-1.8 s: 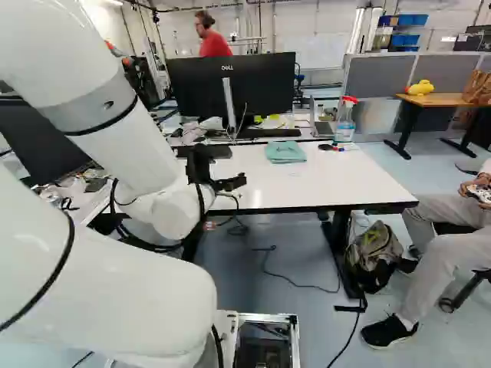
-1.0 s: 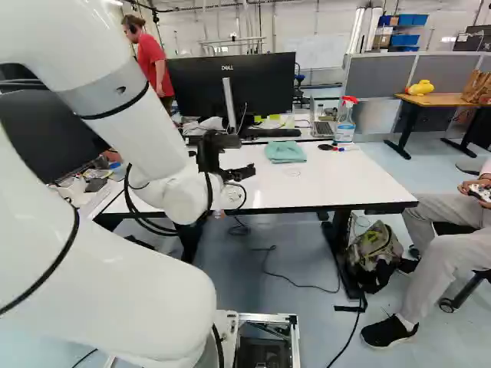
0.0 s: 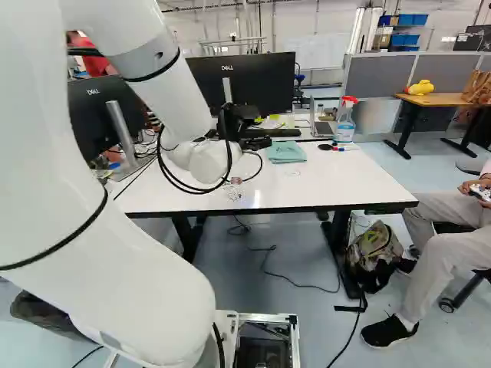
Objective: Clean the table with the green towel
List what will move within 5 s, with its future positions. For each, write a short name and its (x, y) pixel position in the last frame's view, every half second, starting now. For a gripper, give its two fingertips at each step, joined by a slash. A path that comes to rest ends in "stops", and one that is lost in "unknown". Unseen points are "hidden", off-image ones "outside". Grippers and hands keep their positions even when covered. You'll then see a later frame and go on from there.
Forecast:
robot's right gripper: (238, 138)/(270, 139) (246, 131)/(277, 133) (254, 127)/(283, 128) (261, 125)/(289, 126) (267, 127)/(294, 129) (272, 131)/(298, 133) (276, 138)/(301, 141) (278, 146)/(302, 150) (278, 149)/(300, 153) (286, 151)/(293, 153) (288, 149)/(291, 149)

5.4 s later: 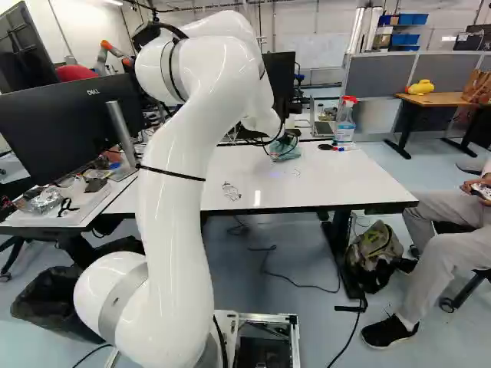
green towel: (285, 149) (285, 146) (285, 145) (284, 150) (283, 157) (280, 167) (280, 174) (284, 175) (288, 175) stops
robot's right gripper: (289, 144)/(291, 144) (289, 137)/(292, 137) (288, 135)/(291, 135) (287, 139)/(290, 139) (286, 146)/(289, 147) (284, 157)/(287, 158) (285, 168)/(288, 169) (293, 169)/(296, 170) (296, 168)/(299, 169) (296, 174)/(299, 175) (296, 176)/(299, 177)

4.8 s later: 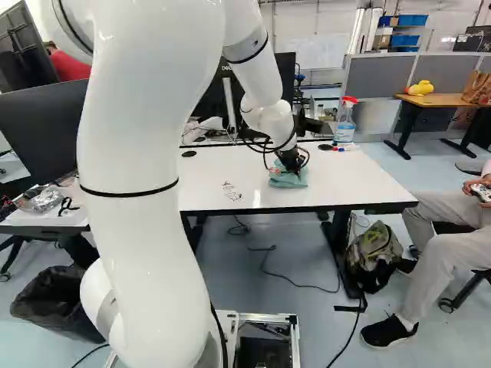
robot's right gripper: (295, 176)/(299, 177) (298, 172)/(301, 174) (293, 168)/(296, 169) (286, 171)/(289, 172) (289, 177)/(292, 178) (300, 175)/(303, 176) (304, 170)/(306, 171) (296, 167)/(298, 168) (288, 171)/(291, 172) stops

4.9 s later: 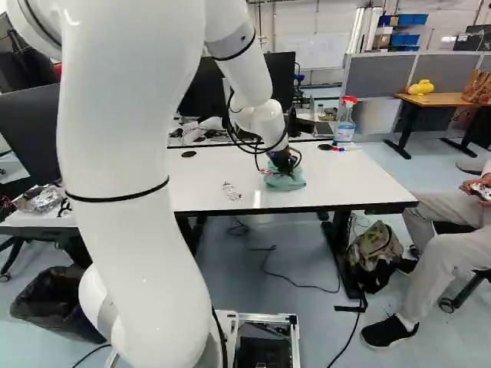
green towel: (285, 177) (279, 175) (270, 175) (259, 176) (255, 176) (250, 175) (239, 176) (232, 182) (226, 189) (221, 196) (218, 200)
robot's right gripper: (288, 175)/(292, 176) (286, 167)/(289, 168) (274, 164)/(277, 165) (262, 166)/(265, 167) (258, 167)/(261, 167) (253, 163)/(257, 163) (242, 164)/(245, 164) (235, 170)/(238, 170) (230, 178)/(233, 179) (225, 188)/(228, 189) (221, 193)/(225, 194)

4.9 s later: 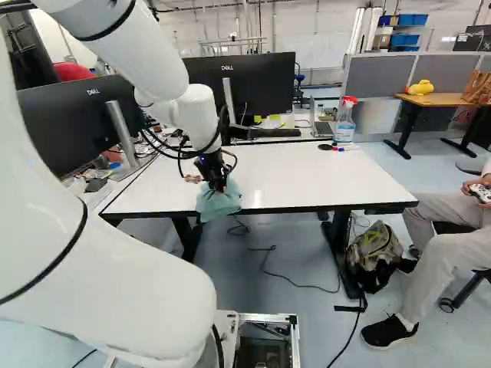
green towel: (219, 199) (218, 200) (218, 202) (227, 200) (235, 198) (238, 192) (238, 185) (232, 183) (223, 185) (216, 192) (217, 199)
robot's right gripper: (221, 193)/(225, 194) (222, 195)/(225, 196) (222, 199)/(226, 200) (232, 199)/(235, 201) (243, 195)/(246, 197) (245, 187)/(248, 189) (245, 180)/(249, 181) (237, 177)/(240, 178) (226, 181)/(229, 182) (220, 188)/(223, 189) (222, 194)/(226, 195)

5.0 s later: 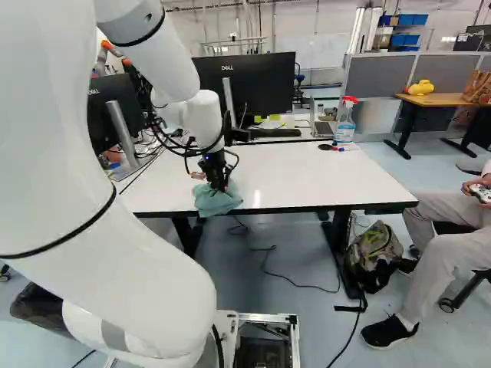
green towel: (217, 199) (226, 197) (223, 192) (220, 188) (218, 183) (215, 182) (209, 183) (199, 187) (191, 192) stops
robot's right gripper: (222, 194)/(226, 195) (234, 191)/(237, 192) (236, 184)/(239, 185) (232, 178)/(235, 179) (221, 179)/(224, 180) (219, 175)/(222, 175) (209, 171)/(213, 172) (198, 175)/(201, 176) (192, 183)/(195, 183) stops

